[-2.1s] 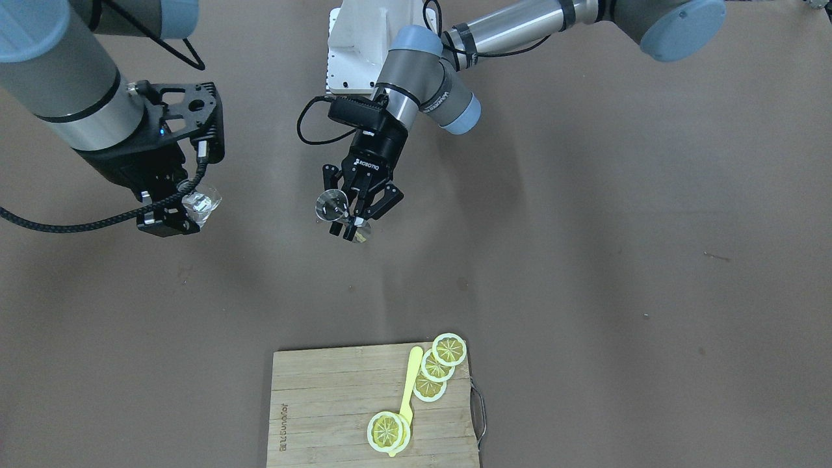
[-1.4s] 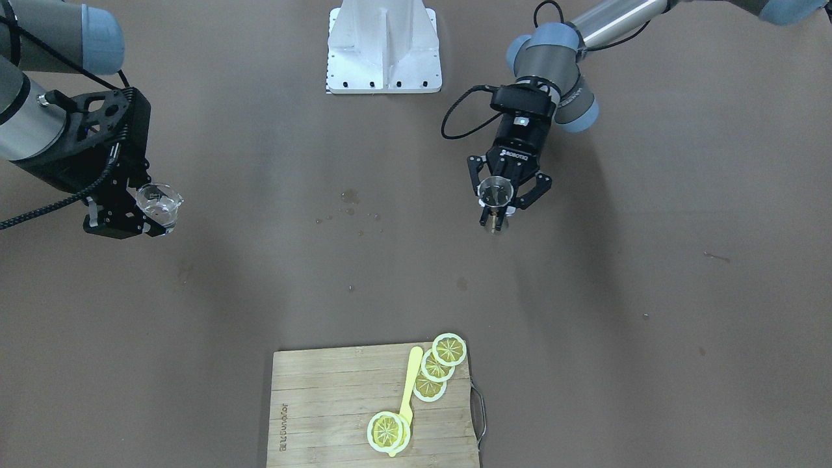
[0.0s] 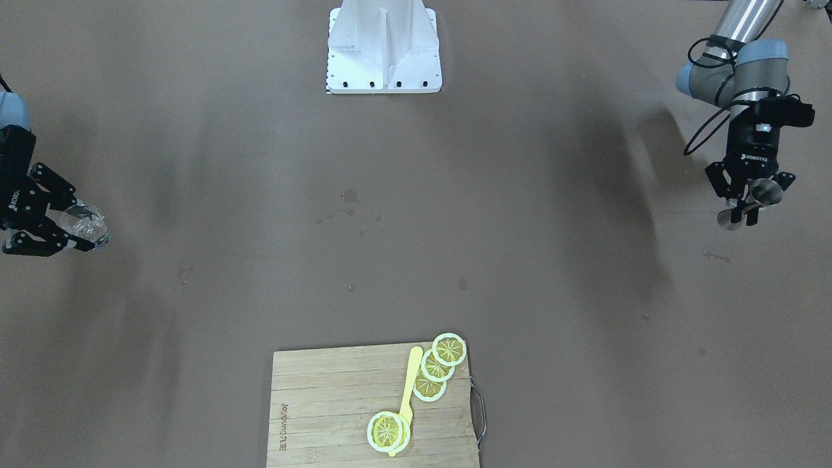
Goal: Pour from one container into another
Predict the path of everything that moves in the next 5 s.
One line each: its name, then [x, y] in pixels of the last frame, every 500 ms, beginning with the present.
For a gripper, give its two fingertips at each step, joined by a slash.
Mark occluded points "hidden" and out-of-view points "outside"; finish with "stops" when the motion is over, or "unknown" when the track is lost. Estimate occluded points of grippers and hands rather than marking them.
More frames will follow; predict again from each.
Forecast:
clear glass measuring cup: [85, 225] [70, 241] [55, 257] [40, 274] [34, 278] [29, 282] [29, 283] [30, 283] [31, 287] [65, 295] [83, 297]
steel double-cone jigger: [750, 204] [749, 202] [748, 199] [746, 196] [732, 198] [718, 199] [714, 200] [710, 201] [706, 202] stops
robot's left gripper: [749, 225]/[736, 223] [744, 209]/[733, 208] [756, 207]/[746, 207] [752, 213]/[742, 214] [736, 212]/[727, 214] [723, 216]/[714, 218] [719, 218]/[710, 219] [717, 218]/[708, 219] [714, 217]/[702, 219] [719, 213]/[694, 217] [735, 199]/[695, 205]
robot's right gripper: [100, 220]/[96, 245] [70, 249]/[64, 275] [63, 262]/[57, 288] [57, 269]/[50, 294] [54, 271]/[47, 296] [47, 276]/[40, 300] [43, 277]/[36, 300] [47, 278]/[39, 301] [48, 283]/[40, 306] [69, 292]/[59, 315] [112, 293]/[101, 316]

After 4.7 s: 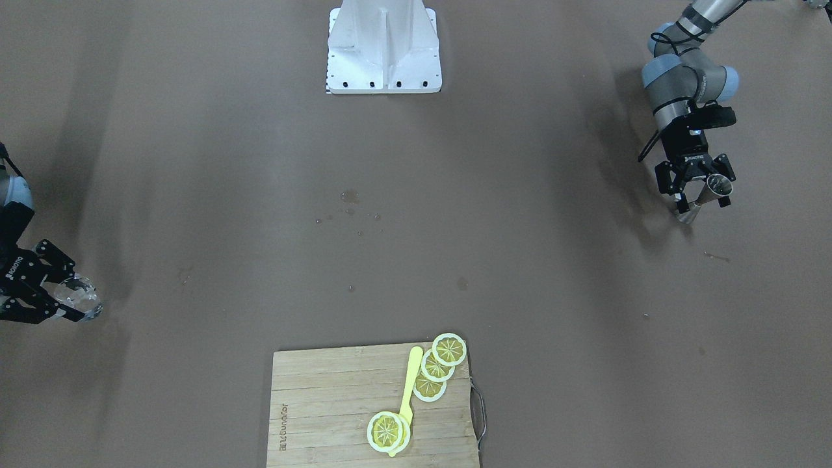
clear glass measuring cup: [78, 298] [87, 296] [96, 295] [103, 293] [109, 292] [113, 292] stops
robot's left gripper: [725, 207]/[688, 213] [743, 193]/[702, 199] [759, 175]/[716, 181] [765, 172]/[722, 180] [786, 190]/[735, 195] [812, 207]/[763, 211] outside/[828, 216] outside outside outside outside
robot's right gripper: [93, 294]/[83, 316] [116, 292]/[105, 315] [120, 290]/[107, 313] [123, 289]/[109, 312] [127, 287]/[113, 309] [129, 285]/[115, 308] [131, 280]/[113, 310] [132, 271]/[105, 314] [135, 270]/[107, 315] [122, 280]/[90, 329] [66, 326]/[14, 380]

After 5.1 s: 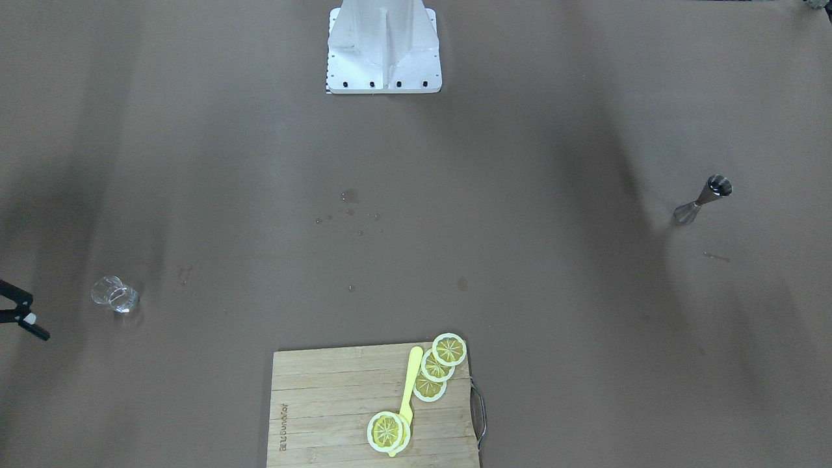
robot's right gripper: [48, 340]/outside outside outside outside outside outside outside outside stops

